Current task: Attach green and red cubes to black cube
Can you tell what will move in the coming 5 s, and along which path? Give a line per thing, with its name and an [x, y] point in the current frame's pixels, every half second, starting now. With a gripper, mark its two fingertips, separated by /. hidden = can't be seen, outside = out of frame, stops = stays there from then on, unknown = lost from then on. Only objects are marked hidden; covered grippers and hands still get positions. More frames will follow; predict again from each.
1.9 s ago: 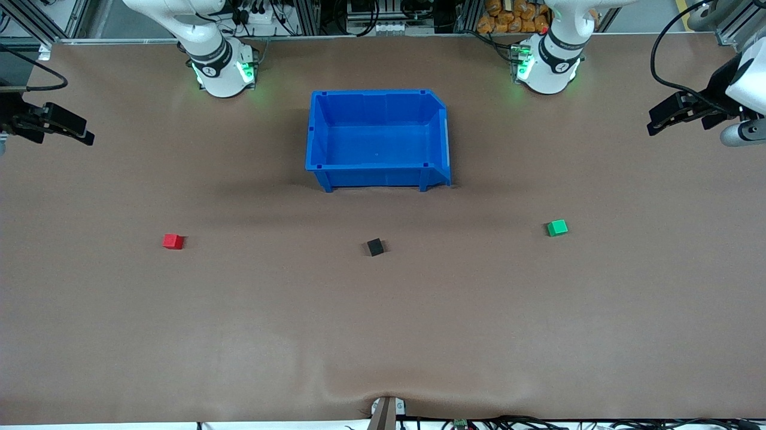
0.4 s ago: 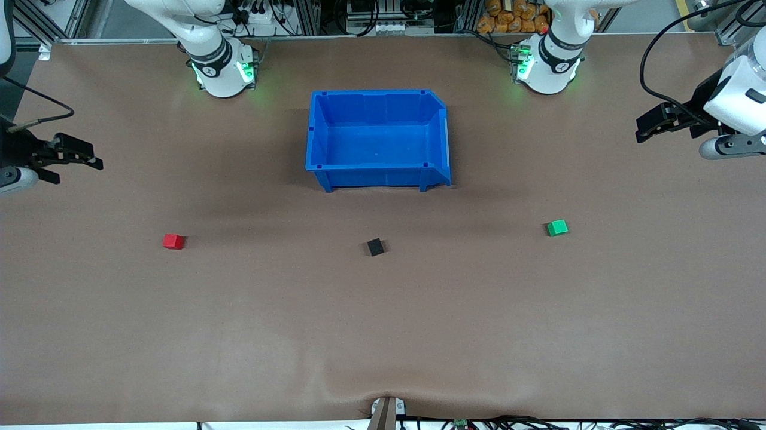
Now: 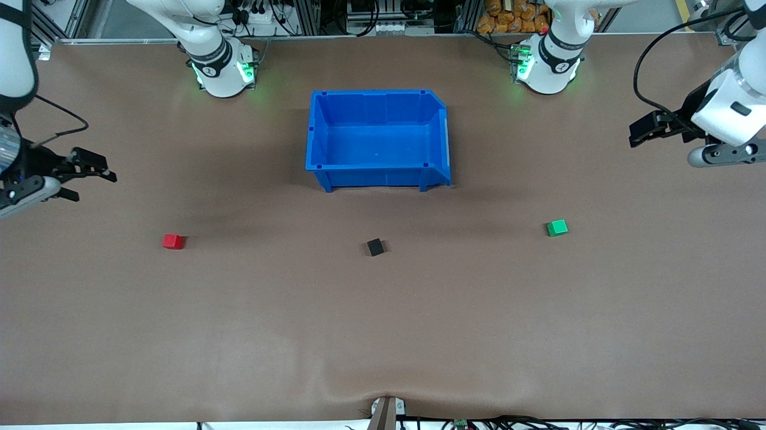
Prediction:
red cube: [174, 241] [174, 241] [174, 241] [174, 241] [174, 241] [174, 241] [172, 241] [178, 245] [195, 252] [212, 260] hidden
robot's left gripper: [636, 147]/[686, 141] [613, 178]/[658, 174] [591, 205]/[631, 203] [574, 225]/[611, 221] [560, 235]/[593, 226] [553, 240]/[585, 232] [554, 238]/[585, 230] [551, 235]/[580, 227] [549, 236]/[577, 228] stops
robot's right gripper: [79, 196]/[114, 178] [109, 215]/[137, 193] [132, 234]/[158, 212] [142, 240]/[170, 225] [151, 244]/[180, 241] [154, 237]/[182, 240] [155, 236]/[182, 238] [164, 237]/[177, 238] [157, 247]/[171, 244] [185, 264]/[196, 254] [244, 267]/[250, 254]

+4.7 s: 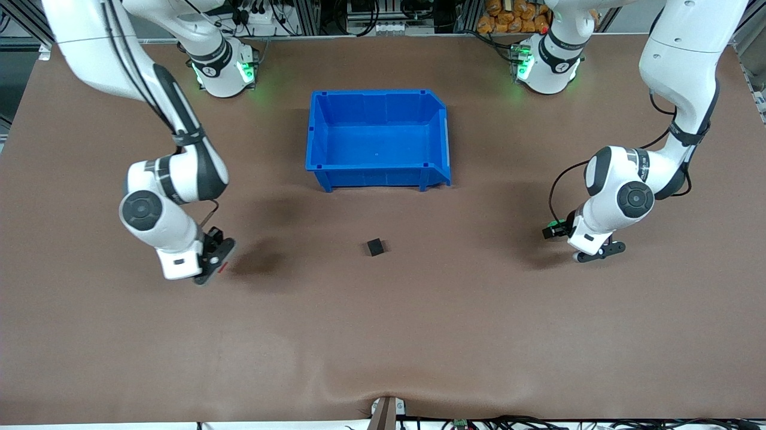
red cube: [219, 263] hidden hidden hidden hidden hidden hidden [364, 240] stops
green cube: [555, 227] [557, 227] [558, 227] [558, 228] [561, 233] [564, 238] [554, 238] [543, 238] [518, 238] [491, 240] [460, 243]
robot's left gripper: [551, 237]/[575, 230] [552, 238]/[574, 231] [554, 237]/[571, 232] [556, 237]/[568, 234] [562, 244]/[574, 239] [565, 247]/[576, 242] [555, 247]/[566, 240] [544, 247]/[554, 239] [521, 246]/[531, 237] [492, 249]/[500, 238] [463, 251]/[470, 239]
robot's right gripper: [206, 267]/[215, 255] [271, 263]/[275, 250] [321, 257]/[323, 244] [341, 259]/[342, 246] [353, 253]/[355, 240] [361, 247]/[362, 234] [355, 252]/[360, 224] [324, 260]/[334, 229] [299, 261]/[313, 230] [233, 274]/[261, 246] [140, 261]/[185, 246]

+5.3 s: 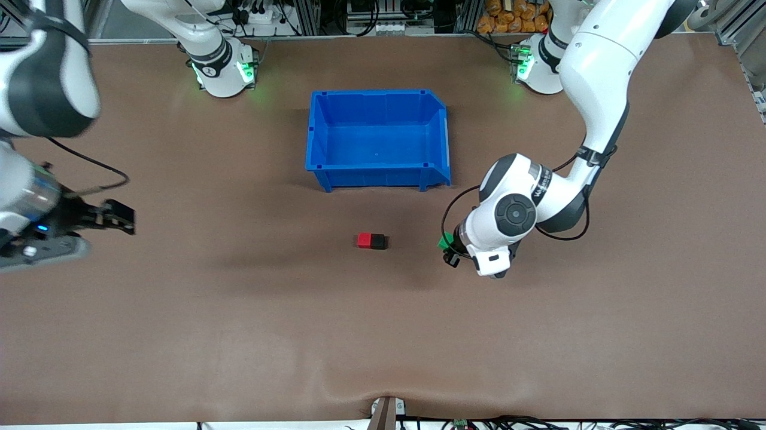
green cube: [448, 242] [434, 242] [422, 241] [412, 243] [404, 245] [398, 249] [395, 249] [391, 246] stops
robot's left gripper: [451, 251]/[457, 239] [439, 251]/[444, 238] [427, 250]/[432, 237] [416, 251]/[420, 239] [410, 252]/[415, 240] [406, 260]/[409, 247] [401, 257]/[403, 244] [398, 253]/[400, 241] [396, 250]/[397, 238] [401, 249]/[402, 236] [402, 255]/[404, 229]
robot's right gripper: [83, 241]/[133, 231] [47, 203]/[96, 197] [58, 164]/[102, 165] [42, 152]/[88, 153] [39, 152]/[85, 154] [36, 151]/[84, 153] [43, 146]/[90, 147] stops

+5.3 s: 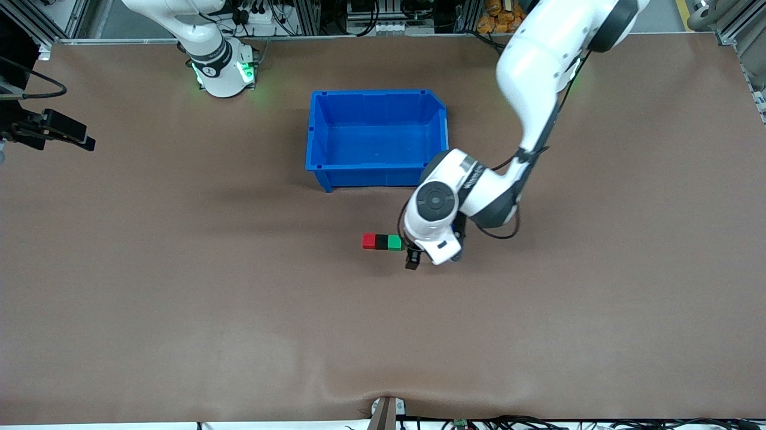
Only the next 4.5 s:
robot's left gripper: [413, 258]/[419, 226] [480, 261]/[494, 226] [548, 249]/[574, 218] [608, 222]/[644, 199] [633, 203]/[677, 188] [652, 188]/[698, 175] [658, 173]/[703, 158] [641, 159]/[687, 147] [640, 144]/[687, 137] [638, 141]/[687, 135]

